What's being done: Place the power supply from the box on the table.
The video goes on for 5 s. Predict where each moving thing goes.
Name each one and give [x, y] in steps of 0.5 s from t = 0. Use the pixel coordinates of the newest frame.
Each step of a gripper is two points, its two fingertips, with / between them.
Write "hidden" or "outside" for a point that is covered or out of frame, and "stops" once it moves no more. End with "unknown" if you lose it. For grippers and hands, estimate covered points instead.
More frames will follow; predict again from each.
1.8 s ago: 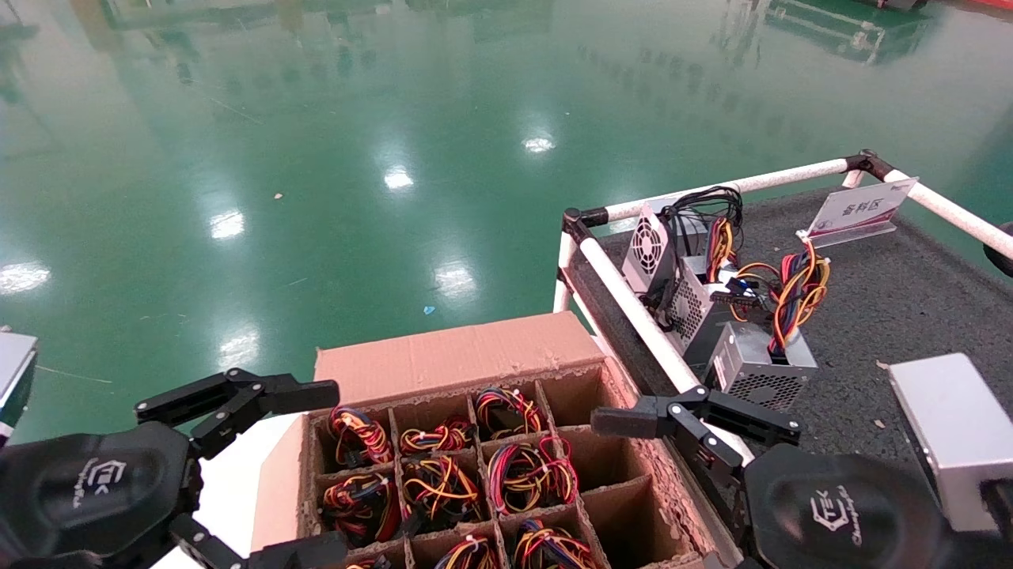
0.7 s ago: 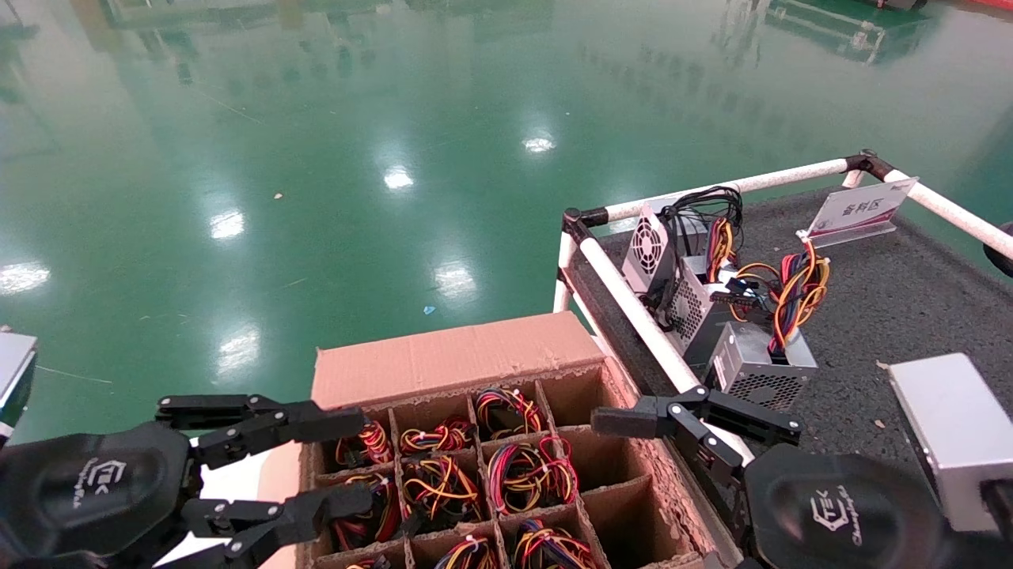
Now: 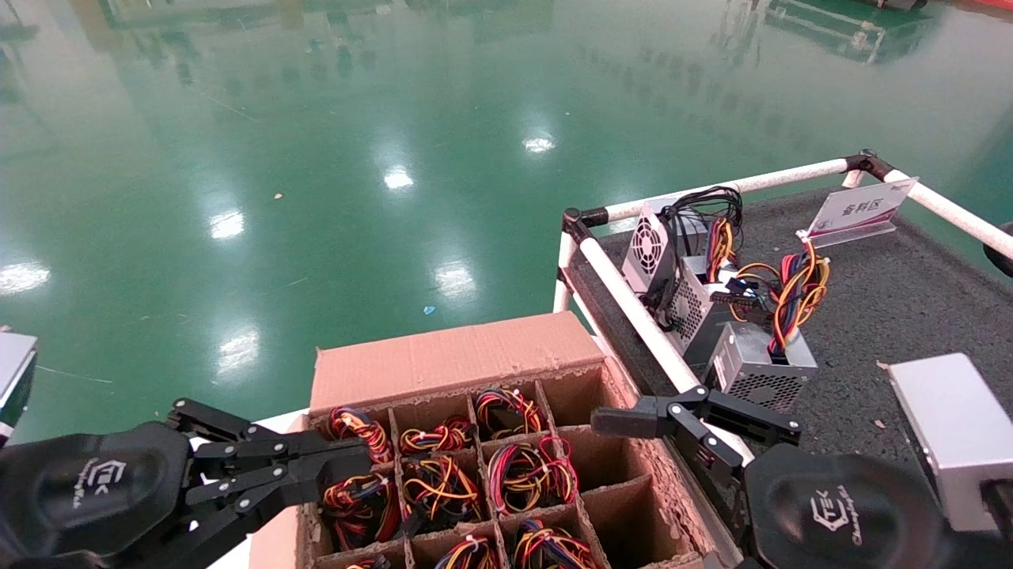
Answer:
silver power supply with coloured cables: [551, 556] [551, 556] [551, 556] [551, 556] [551, 556] [551, 556] [551, 556] [549, 508] [624, 430] [814, 326] [893, 308]
robot's left gripper: [289, 466]/[289, 452] [289, 463]/[289, 455] [287, 479]/[287, 442] [274, 511]/[277, 420] [258, 535]/[264, 407] stops
robot's right gripper: outside/[594, 463] outside/[582, 473] outside/[593, 496] outside/[596, 521] outside/[564, 519] outside/[549, 533] [531, 562]/[536, 544] [527, 483]/[530, 475] [633, 268]/[635, 263] [912, 96]/[912, 94] outside

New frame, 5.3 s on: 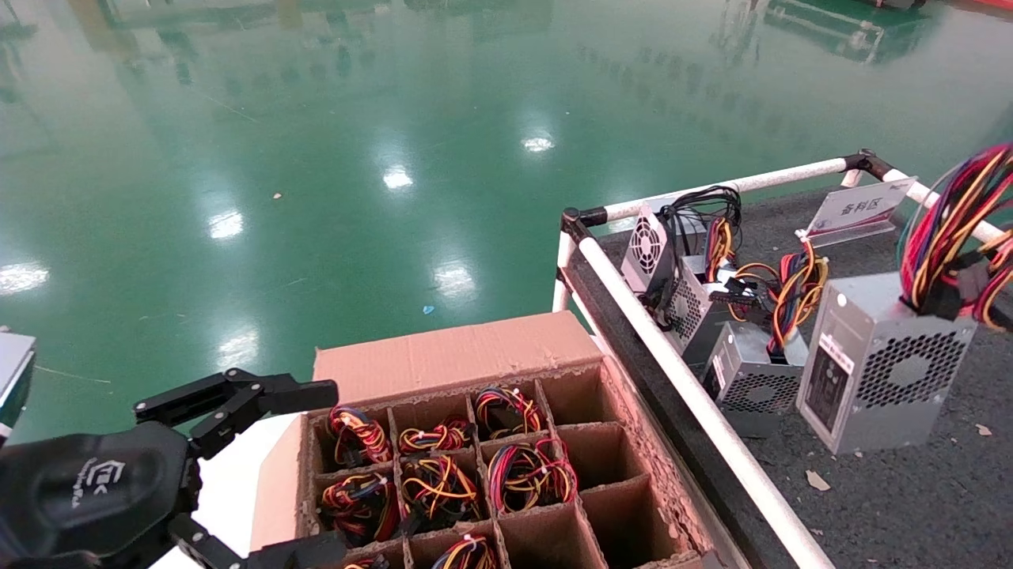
silver power supply with coloured cables: [896, 332] [863, 357] [807, 395] [812, 405] [816, 415] [817, 419] [820, 419] [827, 415] stops
robot's right gripper: outside [929, 243]/[931, 242] [844, 299]/[846, 298] [814, 336]/[816, 334] [807, 344]/[810, 342] [808, 346]/[817, 339] [833, 356]/[856, 335] [873, 346]/[906, 313] [906, 310]/[940, 280] [892, 291]/[924, 263] [806, 326]/[831, 282]

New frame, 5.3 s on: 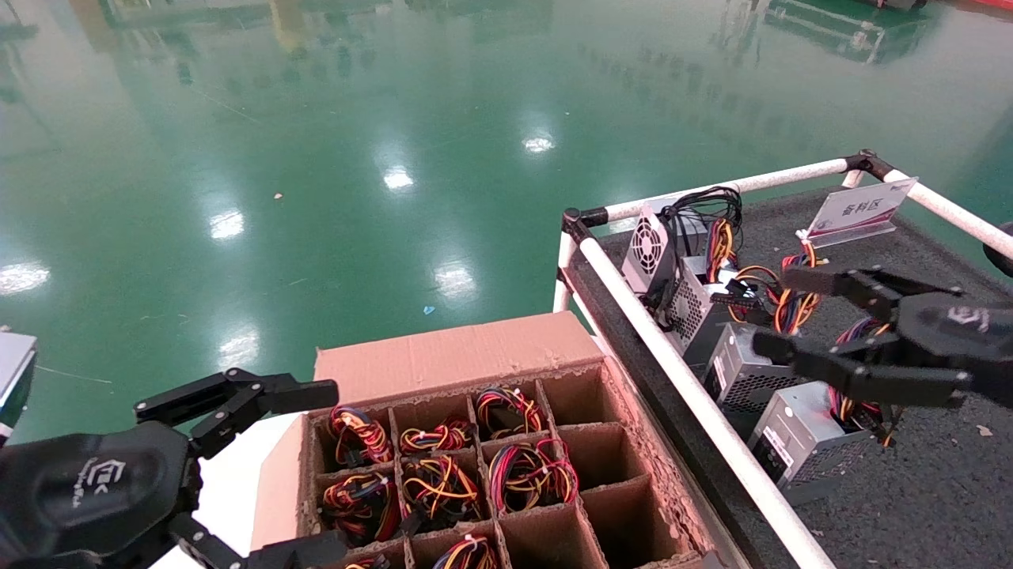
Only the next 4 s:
robot's right gripper: [756, 358]/[776, 303] [680, 434]/[693, 352] [613, 558]/[619, 428] outside/[586, 475] outside/[592, 466] stops

